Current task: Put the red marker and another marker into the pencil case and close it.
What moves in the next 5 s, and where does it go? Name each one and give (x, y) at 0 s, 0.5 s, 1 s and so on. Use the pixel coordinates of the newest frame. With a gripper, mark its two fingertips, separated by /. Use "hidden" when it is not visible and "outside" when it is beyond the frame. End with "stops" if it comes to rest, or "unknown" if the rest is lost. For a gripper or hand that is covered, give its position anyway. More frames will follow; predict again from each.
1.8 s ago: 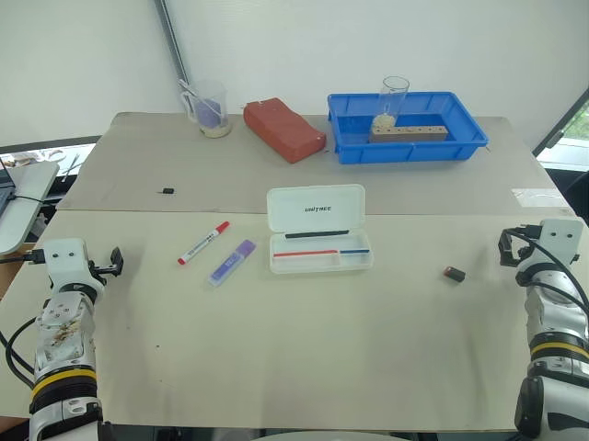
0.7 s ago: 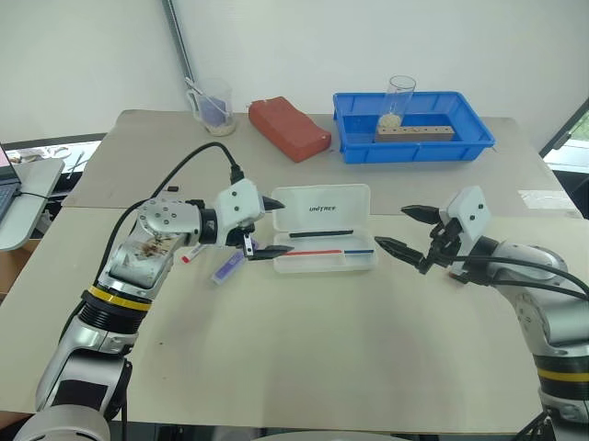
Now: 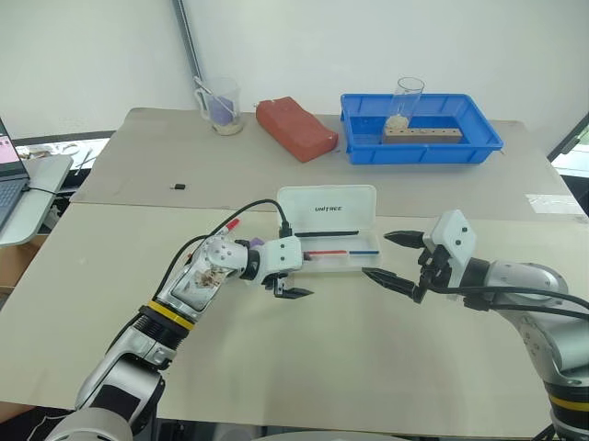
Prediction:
translucent white pencil case: (329, 229) (335, 243) (331, 253) (329, 259) stops
white marker with red cap: (214, 239) (215, 238) (215, 238) (216, 238) (217, 237) (218, 236) (211, 229) (287, 260) (325, 272) (330, 273) (330, 273)
left gripper: (312, 258)/(315, 293) (308, 275)/(311, 280) (305, 283)/(305, 306) (291, 277)/(292, 319) (236, 253)/(250, 279) (196, 236)/(215, 246) (202, 235)/(208, 239) (267, 258)/(270, 268) (306, 265)/(308, 276) (282, 243)/(287, 277) (247, 250)/(261, 273)
right gripper: (383, 236)/(361, 269) (382, 236)/(360, 269) (378, 250)/(360, 285) (369, 252)/(353, 289) (334, 227)/(318, 267) (305, 205)/(289, 248) (306, 208)/(291, 251) (349, 251)/(332, 290) (368, 260)/(348, 297) (361, 250)/(341, 288) (326, 242)/(312, 285)

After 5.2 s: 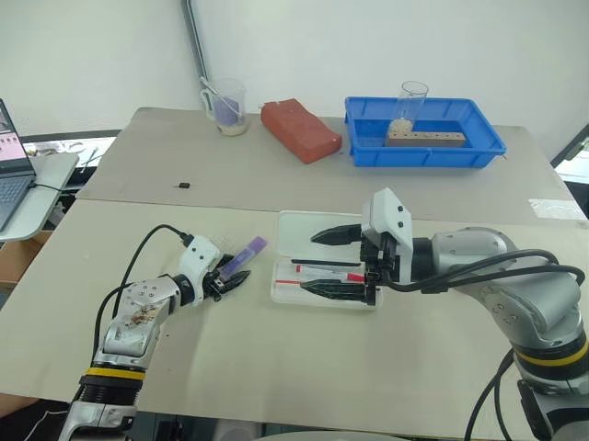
purple marker: (243, 259) (276, 267) (312, 278) (312, 284) (312, 289) stops
small black and red eraser: hidden hidden hidden hidden (469, 282) (467, 280) (473, 281) (463, 283) (410, 286) (363, 298) (363, 297)
left gripper: (234, 256)/(251, 271) (269, 260)/(276, 278) (305, 269)/(306, 289) (312, 265)/(310, 296) (320, 261)/(315, 304) (349, 252)/(341, 304) (357, 248)/(349, 303) (357, 247)/(348, 303) (341, 260)/(332, 314) (320, 275)/(312, 328) (302, 241)/(299, 270)
right gripper: (310, 239)/(299, 285) (334, 244)/(321, 286) (356, 248)/(342, 286) (385, 249)/(369, 283) (414, 250)/(395, 281) (452, 267)/(435, 293) (468, 274)/(451, 297) (458, 278)/(450, 286) (405, 277)/(403, 291) (364, 282)/(362, 307) (363, 241)/(350, 273)

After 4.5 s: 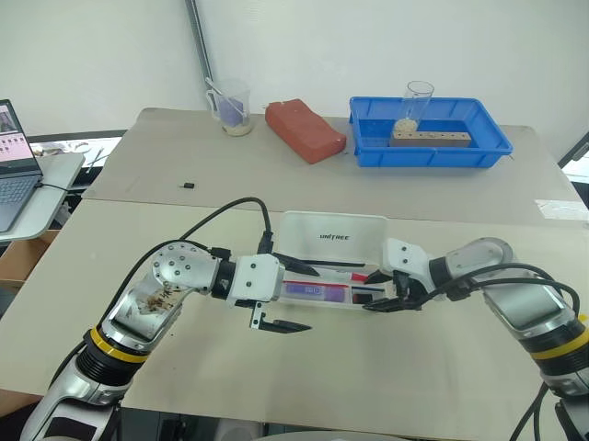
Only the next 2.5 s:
translucent white pencil case: (333, 261) (333, 261) (333, 261) (333, 268) (332, 276) (331, 284)
left gripper: (320, 275)/(312, 328) (302, 241)/(299, 270) (283, 207)/(285, 211) (275, 211)/(280, 227) (265, 212)/(274, 241) (256, 213)/(268, 255)
right gripper: (364, 282)/(362, 307) (363, 241)/(350, 273) (363, 200)/(339, 239) (372, 215)/(352, 253) (384, 233)/(367, 271) (395, 252)/(382, 289)

